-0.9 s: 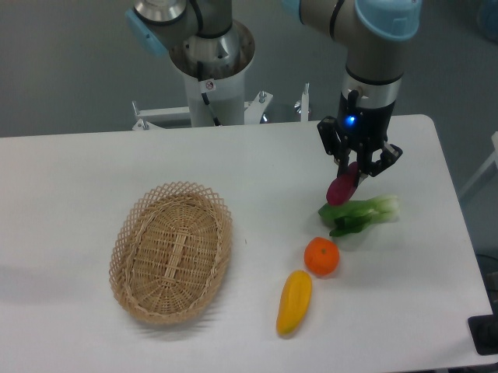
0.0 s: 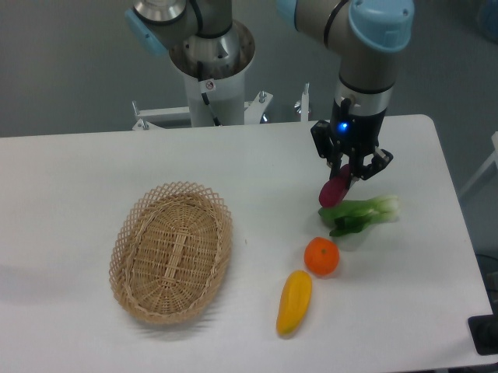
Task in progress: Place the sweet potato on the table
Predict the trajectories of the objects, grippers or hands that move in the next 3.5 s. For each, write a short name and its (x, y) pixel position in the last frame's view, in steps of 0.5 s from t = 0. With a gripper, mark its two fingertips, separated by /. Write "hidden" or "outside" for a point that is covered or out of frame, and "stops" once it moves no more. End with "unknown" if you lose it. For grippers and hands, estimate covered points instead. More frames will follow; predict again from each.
purple sweet potato: (336, 186) (343, 210) (369, 265) (364, 275) (360, 285) (356, 295) stops
black robot gripper: (334, 173)/(352, 181) (339, 198)/(358, 204) (363, 255)/(381, 260) (358, 264)/(377, 270) (354, 274)/(373, 281) (349, 283)/(369, 291) (357, 266)/(399, 282) (368, 255)/(419, 272)

